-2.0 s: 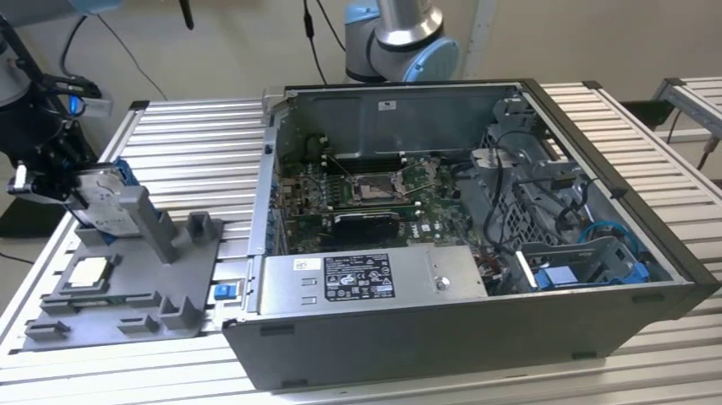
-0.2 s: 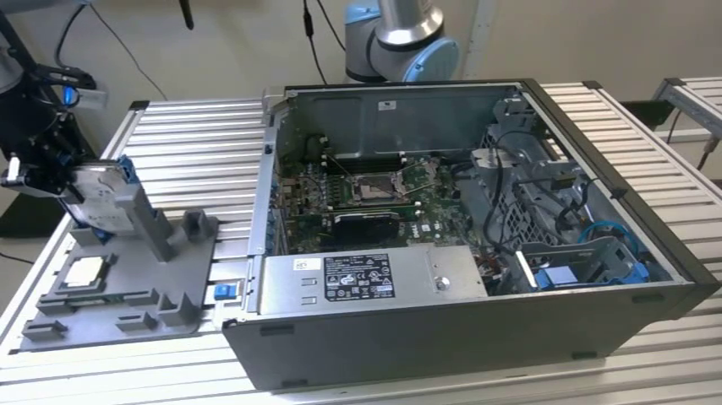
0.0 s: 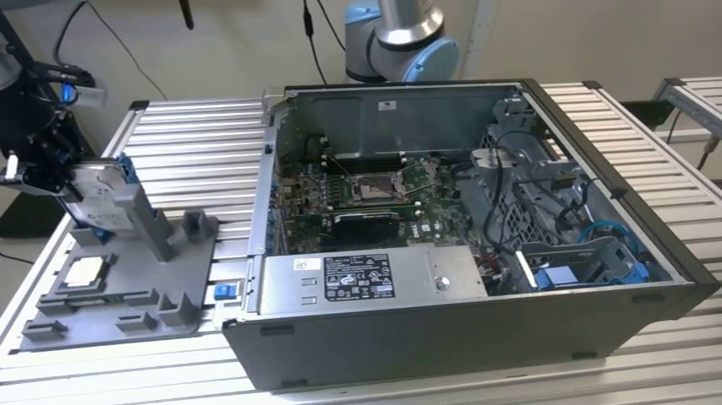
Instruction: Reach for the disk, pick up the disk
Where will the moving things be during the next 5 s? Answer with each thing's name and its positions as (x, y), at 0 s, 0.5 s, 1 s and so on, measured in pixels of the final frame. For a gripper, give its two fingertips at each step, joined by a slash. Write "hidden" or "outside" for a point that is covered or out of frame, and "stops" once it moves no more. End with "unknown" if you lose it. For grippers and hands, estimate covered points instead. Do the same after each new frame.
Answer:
hard disk in blue caddy: (104, 198) (101, 194) (98, 191) (95, 188) (93, 184) (89, 179) (86, 173) (83, 166) (80, 159) (77, 151) (74, 144)
gripper: (78, 199)/(78, 199) (74, 195)/(74, 195) (72, 191)/(72, 191) (68, 187)/(68, 187) (65, 182)/(65, 182) (62, 178)/(62, 178) (58, 172)/(58, 172) (52, 164)/(52, 164) (48, 157)/(48, 157) (47, 151)/(47, 151) (44, 144)/(44, 144)

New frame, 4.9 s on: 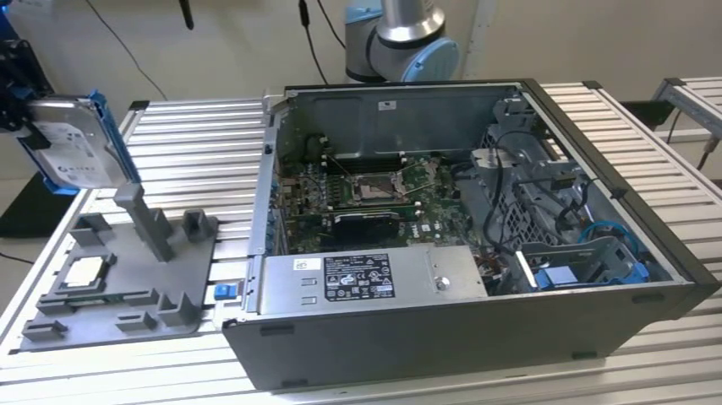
hard disk in blue caddy: (74, 145) (72, 138) (70, 130) (65, 119) (59, 106) (47, 88) (37, 70) (28, 53) (21, 38) (15, 25) (16, 23)
gripper: (45, 146)/(45, 146) (44, 140)/(44, 140) (41, 133)/(41, 133) (36, 123)/(36, 123) (26, 108)/(26, 108) (12, 90)/(12, 90) outside outside outside outside outside

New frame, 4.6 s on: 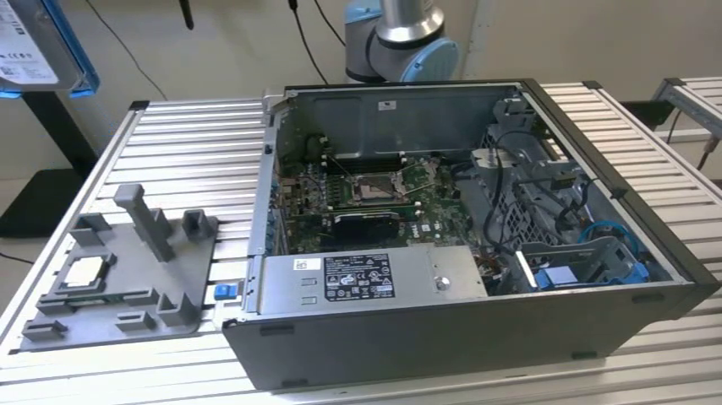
hard disk in blue caddy: (14, 23) (16, 23) (19, 23) (28, 22) (42, 21) (54, 21) (67, 20) (79, 20) (91, 20) (103, 19) (114, 18)
gripper: outside outside outside outside outside (8, 18)/(8, 18) (22, 17)/(22, 17) (39, 16)/(39, 16) (52, 16)/(52, 16) (64, 16)/(64, 16) (75, 15)/(75, 15)

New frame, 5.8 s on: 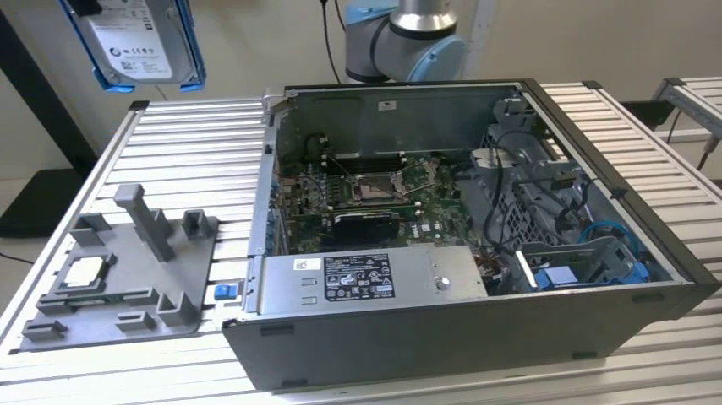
hard disk in blue caddy: (132, 18) (144, 17) (158, 17) (173, 16) (184, 16) (193, 15) (202, 15) (202, 15) (203, 15) (206, 15) (216, 14)
gripper: (94, 14)/(94, 14) (107, 14)/(107, 14) (123, 13)/(123, 13) (141, 13)/(141, 13) (153, 12)/(153, 12) (166, 12)/(166, 12) (172, 12)/(172, 12) (173, 12)/(173, 12) (173, 12)/(173, 12) (176, 12)/(176, 12) (186, 11)/(186, 11)

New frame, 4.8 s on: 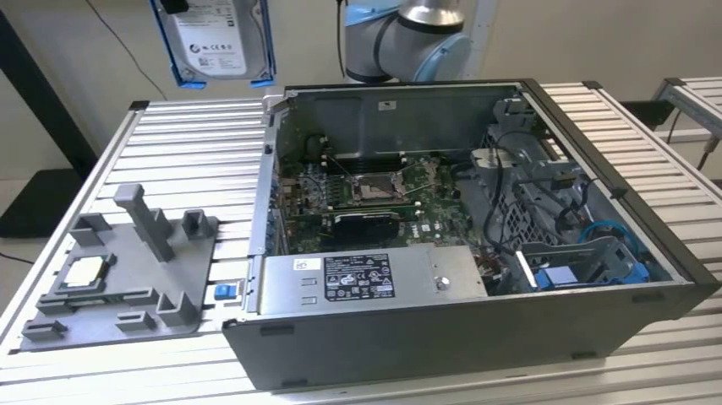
hard disk in blue caddy: (210, 15) (225, 14) (241, 13) (258, 13) (276, 13) (292, 11) (302, 11) (309, 11) (315, 11) (331, 11) (348, 10)
gripper: (181, 12)/(181, 12) (195, 11)/(195, 11) (213, 10)/(213, 10) (231, 10)/(231, 10) (251, 9)/(251, 9) (266, 9)/(266, 9) (275, 9)/(275, 9) (281, 8)/(281, 8) (289, 9)/(289, 9) (304, 9)/(304, 9) (324, 8)/(324, 8)

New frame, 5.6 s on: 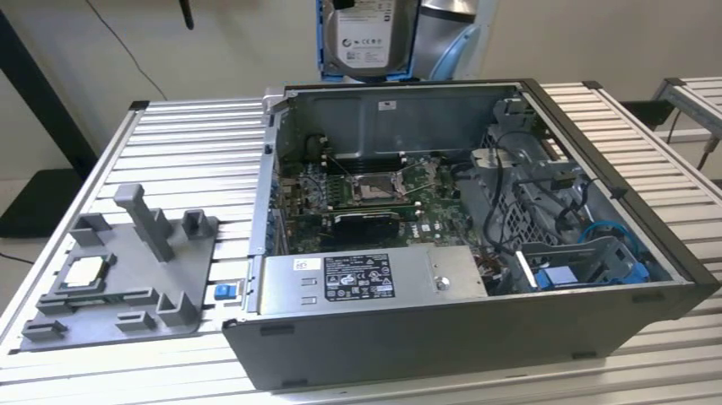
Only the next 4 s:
hard disk in blue caddy: (368, 9) (386, 9) (403, 9) (420, 8) (435, 7) (450, 7) (464, 6) (477, 6) (489, 6)
gripper: (344, 8)/(344, 8) (362, 7)/(362, 7) (379, 7)/(379, 7) (396, 6)/(396, 6) (412, 6)/(412, 6) (427, 5)/(427, 5) (441, 5)/(441, 5) (455, 5)/(455, 5) (466, 5)/(466, 5)

